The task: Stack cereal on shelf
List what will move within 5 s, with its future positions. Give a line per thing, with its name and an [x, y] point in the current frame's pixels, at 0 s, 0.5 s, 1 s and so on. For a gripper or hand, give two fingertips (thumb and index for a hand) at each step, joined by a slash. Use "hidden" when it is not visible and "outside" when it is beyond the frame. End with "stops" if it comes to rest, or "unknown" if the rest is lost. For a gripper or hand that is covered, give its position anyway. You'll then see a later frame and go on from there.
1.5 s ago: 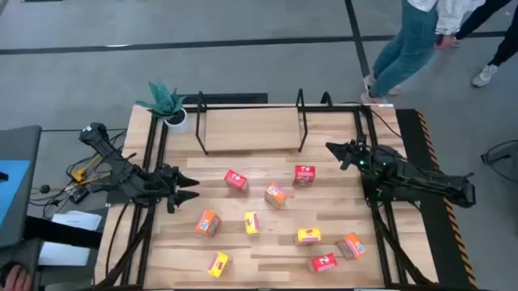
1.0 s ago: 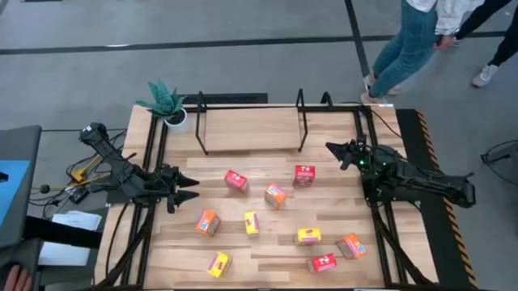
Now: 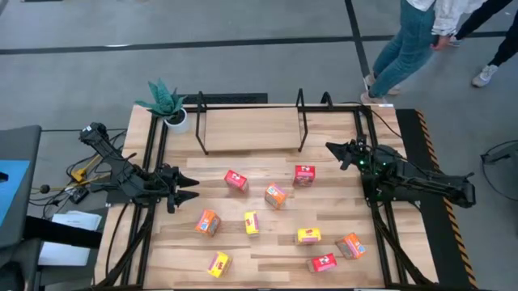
robot's left gripper: [199, 183]/[198, 194] [199, 183]/[198, 193] [199, 184]/[198, 191] [196, 172]/[196, 172] [194, 166]/[189, 164] [181, 147]/[174, 148] [182, 147]/[179, 149] [185, 150]/[183, 152] stops
robot's right gripper: [325, 144]/[326, 144] [325, 144]/[326, 144] [325, 144]/[326, 144] [325, 144]/[326, 144] [333, 143]/[333, 142] [335, 140]/[335, 138] [313, 164]/[314, 151] [302, 181]/[303, 163] [303, 181]/[304, 164] [308, 177]/[308, 165] [308, 175]/[308, 168]

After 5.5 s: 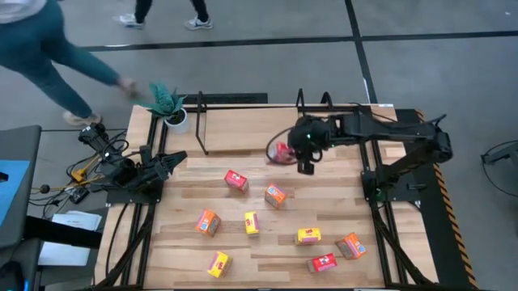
red cereal box: [282, 154] [246, 122] [235, 125] [233, 130] [232, 135] [235, 136] stops
robot's right gripper: [289, 153]/[289, 145] [253, 122]/[254, 113] [239, 127]/[239, 119] [238, 133]/[238, 125] [236, 135]/[236, 125] [235, 134]/[236, 123] [235, 134]/[236, 121] [243, 121]/[243, 108] [258, 131]/[258, 130] [268, 135]/[268, 135] [253, 136]/[253, 136]

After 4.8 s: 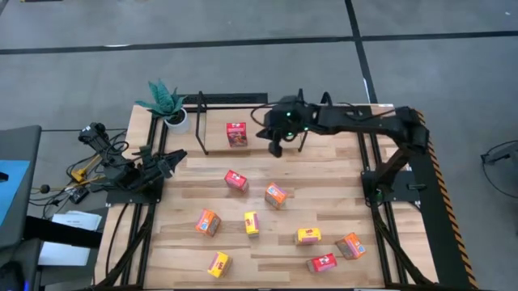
red cereal box: [236, 134] [236, 134] [236, 134] [236, 134] [234, 134] [232, 133] [230, 133] [229, 133] stops
robot's right gripper: [257, 135]/[257, 134] [252, 138]/[252, 138] [250, 137]/[250, 137] [248, 139]/[248, 139] [245, 137]/[245, 136] [242, 137]/[243, 136] [240, 134]/[240, 133] [239, 133]/[239, 132] [242, 133]/[242, 132] [239, 132]/[239, 131] [243, 130]/[243, 129]

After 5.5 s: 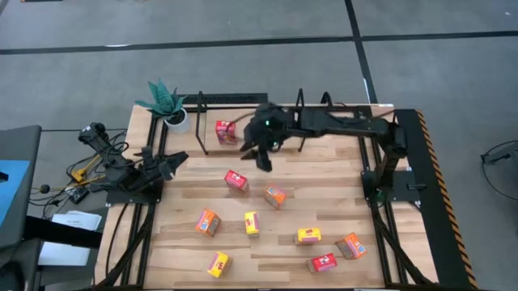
red cereal box: [236, 181] [236, 181] [236, 181] hidden [236, 181] hidden hidden hidden [231, 146] [228, 110] [232, 98]
robot's left gripper: [185, 151]/[187, 154] [191, 161]/[190, 166] [194, 171]/[191, 178] [194, 171]/[191, 177] [194, 171]/[191, 177] [194, 171]/[191, 177] [194, 171]/[191, 177] [193, 169]/[191, 175] [193, 167]/[191, 173] [193, 166]/[191, 172] [190, 159]/[191, 165]
robot's right gripper: [241, 159]/[240, 150] [232, 179]/[233, 163] [232, 186]/[237, 172] [232, 186]/[238, 173] [232, 180]/[238, 168] [230, 182]/[236, 170] [232, 186]/[237, 174] [234, 184]/[237, 176] [229, 158]/[231, 149] [225, 104]/[230, 96] [233, 95]/[236, 88]

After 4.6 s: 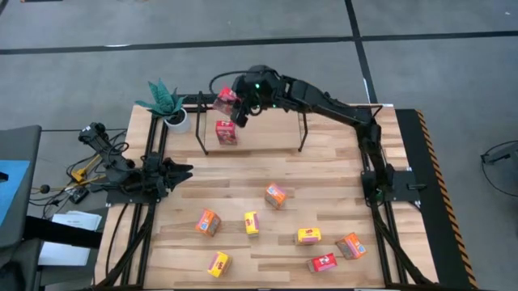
red cereal box: [227, 101] [233, 97] [233, 103] [232, 109] [231, 116] stops
hand on the right: outside [253, 289]/[257, 282] [250, 289]/[253, 277] [248, 289]/[251, 276] [246, 289]/[248, 276] [245, 289]/[247, 276] [245, 288]/[246, 273] [245, 287]/[246, 271] [252, 284]/[254, 270] [266, 286]/[271, 275] [272, 289]/[278, 284]
robot's left gripper: [193, 166]/[192, 172] [189, 157]/[190, 163] [183, 149]/[186, 152] [180, 147]/[184, 149] stops
robot's right gripper: [228, 100]/[232, 92] [233, 98]/[236, 90] [233, 104]/[234, 97] [231, 113]/[232, 105] [230, 117]/[230, 109] [230, 119]/[230, 111] [229, 120]/[229, 110] [227, 116]/[228, 105] [228, 106]/[229, 94] [253, 97]/[253, 96] [248, 123]/[248, 123]

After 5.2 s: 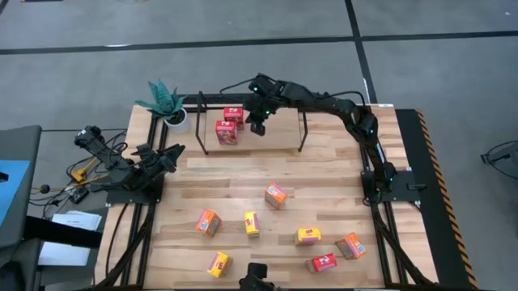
hand on the right: [271, 289]/[277, 287] [264, 289]/[268, 285] [268, 289]/[271, 281] [265, 289]/[268, 281] [263, 289]/[266, 280] outside outside outside outside outside outside
robot's left gripper: [178, 143]/[183, 144] [178, 142]/[182, 144] [178, 142]/[182, 144] [178, 142]/[182, 144] [178, 142]/[182, 144] [178, 142]/[182, 144] [181, 144]/[185, 147] [185, 149]/[189, 153] [186, 150]/[190, 155] stops
robot's right gripper: [246, 121]/[246, 121] [240, 116]/[240, 116] [242, 113]/[242, 113] [239, 112]/[239, 111] [238, 112]/[238, 111] [242, 113]/[243, 111] [281, 131]/[282, 124] [312, 162]/[318, 154] [321, 233]/[323, 220] [329, 267]/[329, 247] [323, 272]/[322, 251]

